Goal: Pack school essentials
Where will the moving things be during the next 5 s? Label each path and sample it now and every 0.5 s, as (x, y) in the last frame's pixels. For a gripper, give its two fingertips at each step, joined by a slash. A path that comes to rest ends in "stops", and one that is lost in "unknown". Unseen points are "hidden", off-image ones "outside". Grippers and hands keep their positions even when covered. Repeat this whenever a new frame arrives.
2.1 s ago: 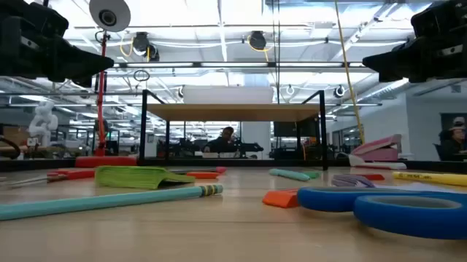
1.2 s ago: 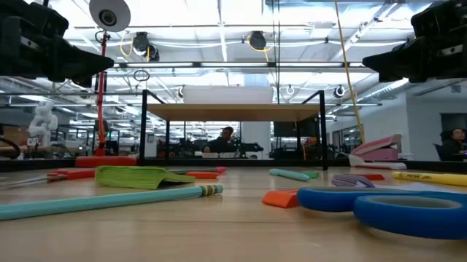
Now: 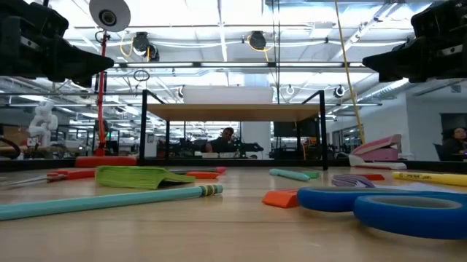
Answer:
robot's left gripper: (112, 63)/(110, 62) (112, 63)/(110, 62) (112, 63)/(110, 62) (112, 63)/(110, 62) (112, 63)/(110, 62) (112, 63)/(110, 62) (112, 63)/(110, 62) (113, 55)/(111, 53) outside outside outside
robot's right gripper: (366, 73)/(366, 73) (366, 73)/(366, 73) (366, 73)/(366, 73) (366, 72)/(366, 72) (364, 53)/(364, 53) (351, 0)/(351, 0) outside outside outside outside (341, 14)/(341, 14)

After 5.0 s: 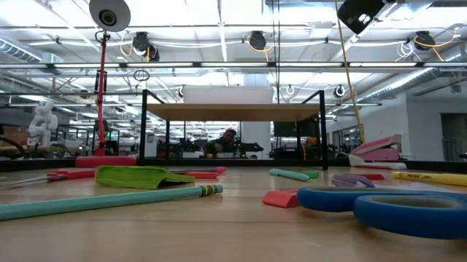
blue-handled scissors: (405, 207) (405, 207) (405, 207) (405, 207) (405, 207) (405, 207) (401, 208) (394, 208) (390, 205) stops
robot's right gripper: (341, 14)/(341, 14) (350, 39)/(349, 40) (367, 70)/(350, 81) (400, 131)/(394, 132) (424, 146)/(425, 145) (426, 77)/(403, 99) (404, 125)/(362, 138) (389, 196)/(350, 192) (368, 180)/(331, 175) (378, 221)/(340, 209) (366, 219)/(346, 212)

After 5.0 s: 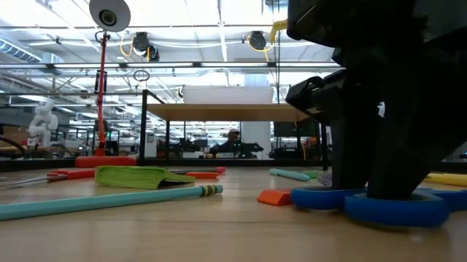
blue-handled scissors: (392, 205) (340, 119) (279, 49) (261, 41) (243, 34) (233, 37) (232, 54) (232, 72) (231, 79) hidden hidden
robot's left gripper: outside outside outside outside outside outside outside outside outside outside (139, 9)/(137, 6)
robot's right gripper: (366, 219)/(346, 212) (309, 120)/(300, 125) (248, 42)/(248, 48) (230, 26)/(232, 29) (228, 19)/(230, 22) (224, 36)/(226, 38) (221, 66)/(223, 68) (223, 71)/(226, 73) (222, 71)/(225, 72) (224, 60)/(227, 62) (255, 25)/(253, 32)

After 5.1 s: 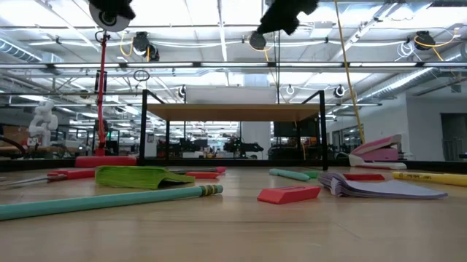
red-handled scissors: (61, 176) (61, 176) (61, 176) (60, 176) (56, 175) (53, 172) (78, 148) (131, 99) (184, 49) (224, 34) (241, 66)
robot's left gripper: (133, 20)/(131, 18) (98, 106)/(99, 102) (90, 142)/(99, 138) (89, 163)/(99, 163) (85, 175)/(97, 177) (93, 177)/(98, 178) (117, 148)/(122, 148) (172, 74)/(175, 70) (213, 10)/(216, 7) (246, 28)/(248, 27) (256, 57)/(258, 57)
robot's right gripper: (264, 24)/(261, 32) (307, 42)/(302, 50) (310, 30)/(304, 38) (309, 28)/(303, 36) (309, 28)/(303, 36) (309, 28)/(303, 36) (310, 29)/(304, 37) (311, 31)/(305, 38) (325, 37)/(319, 42) (339, 33)/(332, 38) (346, 29)/(339, 34)

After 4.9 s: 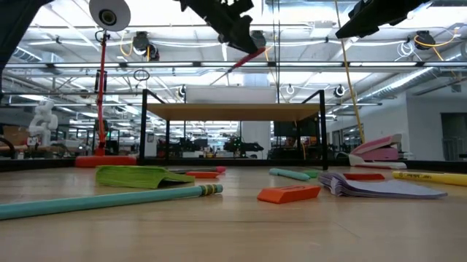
red-handled scissors: (241, 63) (240, 81) (241, 84) (240, 87) (240, 87) hidden hidden hidden hidden hidden hidden
robot's left gripper: (255, 53)/(257, 53) (254, 73)/(256, 73) (253, 82)/(254, 82) (252, 83)/(254, 83) (251, 85)/(252, 85) (249, 84)/(253, 84) (235, 35)/(238, 32) outside (57, 12)/outside outside outside
robot's right gripper: (345, 29)/(338, 34) (346, 29)/(338, 34) (346, 29)/(338, 34) (346, 29)/(338, 34) (346, 29)/(338, 34) (346, 30)/(338, 34) (345, 30)/(338, 35) (344, 32)/(338, 38) (338, 34)/(332, 40) (337, 50)/(330, 56) (337, 51)/(331, 57)

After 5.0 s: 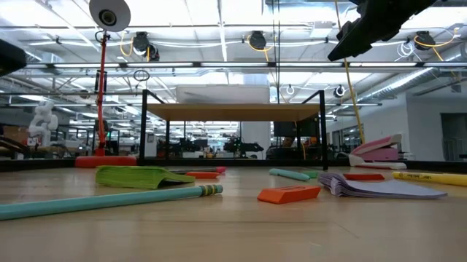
green-handled scissors: hidden hidden hidden hidden hidden hidden (142, 32) (198, 17) (228, 30) (229, 59) (227, 71)
robot's left gripper: outside outside outside outside outside (25, 119)/outside (176, 12)/(169, 5) outside (245, 10)/(246, 9) (244, 48)/(245, 47) (241, 63)/(243, 62)
robot's right gripper: (337, 51)/(331, 57) (337, 51)/(331, 57) (337, 51)/(331, 57) (337, 51)/(331, 57) (337, 51)/(331, 57) (337, 51)/(330, 57) (338, 53)/(331, 58) (349, 58)/(342, 64) (357, 51)/(348, 58) stops

